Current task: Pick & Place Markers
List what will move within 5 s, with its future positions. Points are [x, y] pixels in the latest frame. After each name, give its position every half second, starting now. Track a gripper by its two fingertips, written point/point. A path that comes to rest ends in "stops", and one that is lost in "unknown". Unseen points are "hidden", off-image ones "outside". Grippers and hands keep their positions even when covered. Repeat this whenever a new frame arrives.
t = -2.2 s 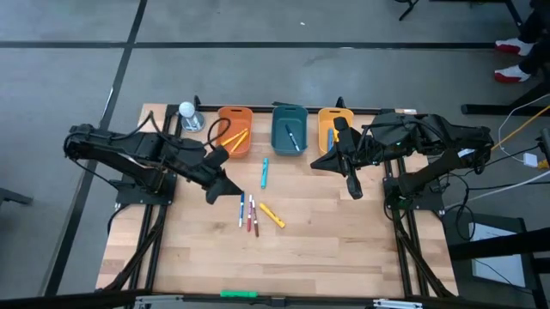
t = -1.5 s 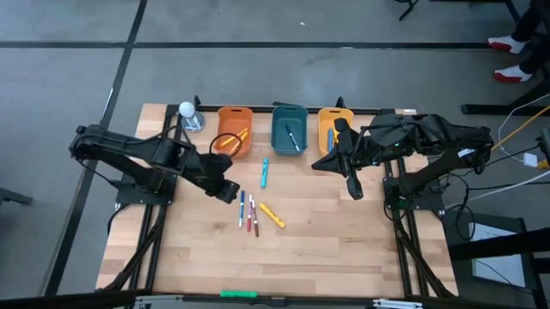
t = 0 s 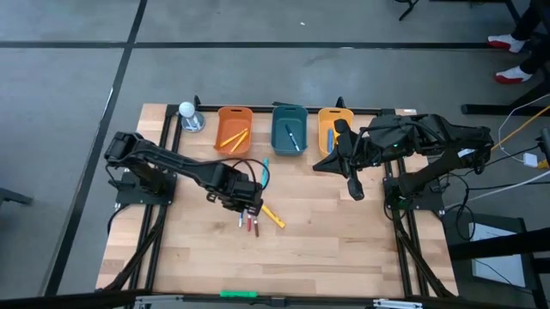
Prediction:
blue and white pen: [242, 209] [241, 209] [241, 209] [241, 209] [241, 209] [241, 209] [242, 201] [247, 182] [256, 158] [261, 145] [266, 131]
robot's left gripper: [242, 209]/[242, 209] [238, 208]/[245, 210] [237, 209]/[246, 212] [235, 210]/[243, 213] [236, 212]/[243, 214] [239, 213]/[240, 213] [239, 207]/[240, 208] [245, 184]/[246, 185] [258, 162]/[259, 162] [265, 146]/[266, 147] [268, 134]/[269, 135]
robot's right gripper: [314, 169]/[314, 169] [314, 169]/[314, 169] [315, 170]/[315, 170] [315, 170]/[315, 170] [315, 170]/[315, 170] [315, 170]/[315, 170] [315, 170]/[315, 170] [315, 168]/[315, 168] [331, 154]/[331, 154] [351, 144]/[351, 144] [369, 136]/[369, 136]

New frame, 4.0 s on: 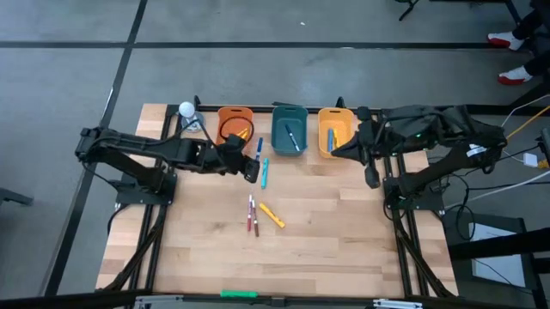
blue and white pen: [256, 158] [261, 145] [266, 131] [270, 117] [275, 106] [282, 113] [285, 118] [285, 118] [286, 114] [284, 111] [286, 121]
robot's left gripper: [258, 162]/[259, 162] [265, 146]/[266, 147] [268, 134]/[269, 135] [271, 122]/[271, 122] [275, 110]/[276, 110] [283, 116]/[284, 116] [285, 123]/[286, 124] [285, 124]/[286, 124] [284, 112]/[285, 112] [284, 114]/[285, 114] [286, 124]/[286, 125]
robot's right gripper: [331, 154]/[331, 154] [351, 144]/[351, 144] [369, 136]/[369, 136] [376, 132]/[376, 132] stops

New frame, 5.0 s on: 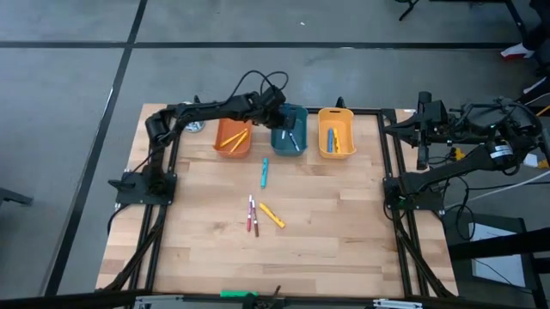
blue and white pen: [286, 121] [285, 126] [285, 132] [282, 135] [279, 136] [278, 136] [278, 136] [278, 136] [278, 136] hidden [278, 136]
robot's left gripper: [286, 124]/[286, 125] [283, 134]/[284, 134] [283, 134]/[285, 134] [283, 134]/[286, 134] [283, 135]/[287, 135] [288, 135]/[288, 135] [304, 123]/[304, 123] [315, 121]/[315, 121] [317, 131]/[317, 131] [313, 147]/[313, 147] [306, 173]/[306, 173]

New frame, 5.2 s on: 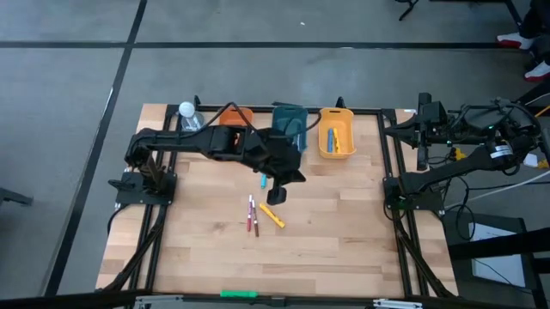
robot's left gripper: [305, 180]/[305, 180] [296, 177]/[296, 178] [284, 161]/[284, 161] [270, 156]/[270, 156] [262, 162]/[262, 162] [263, 167]/[263, 167] [261, 171]/[261, 172] [262, 175]/[262, 175] [264, 177]/[264, 177] [267, 175]/[269, 176] [263, 175]/[270, 177]

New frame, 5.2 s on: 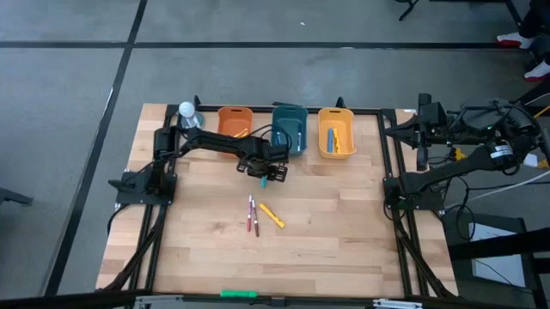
turquoise marker: [265, 173] [264, 173] [264, 173] [265, 170] [271, 153] [284, 129] [295, 128] [303, 130] [304, 131] [304, 134] [304, 136]
robot's left gripper: [262, 176]/[270, 178] [261, 178]/[268, 180] [263, 178]/[265, 179] [264, 177]/[266, 178] [271, 159]/[274, 160] [283, 133]/[285, 134] [294, 133]/[295, 134] [307, 134]/[307, 137] [308, 135]/[308, 139] [308, 138]/[307, 142] [308, 141]/[307, 145]
robot's right gripper: [376, 134]/[376, 134] [376, 134]/[376, 134] [376, 134]/[376, 134] [376, 134]/[376, 134] [376, 134]/[376, 134] [375, 133]/[375, 133] [367, 133]/[367, 133] [362, 129]/[362, 129] [351, 128]/[351, 128] [329, 130]/[330, 127] [319, 135]/[320, 127]

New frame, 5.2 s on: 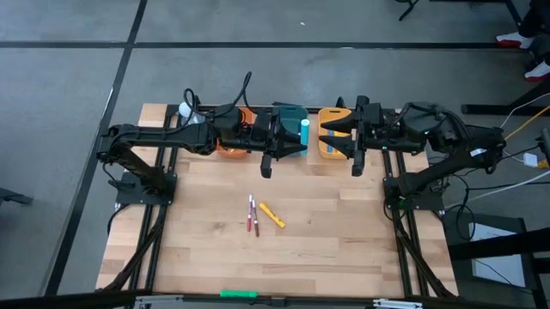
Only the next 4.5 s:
turquoise marker: [304, 137] [304, 137] [304, 137] [304, 137] [304, 136] [304, 135] [306, 134] [316, 128] [336, 111] [342, 108]
robot's right gripper: [318, 137]/[320, 126] [307, 144]/[311, 127] [300, 140]/[304, 123] [301, 137]/[302, 125] [301, 133]/[301, 129] [301, 133]/[301, 129] [301, 133]/[301, 129] [313, 126]/[313, 122] [336, 106]/[336, 102] [339, 105]/[341, 102]

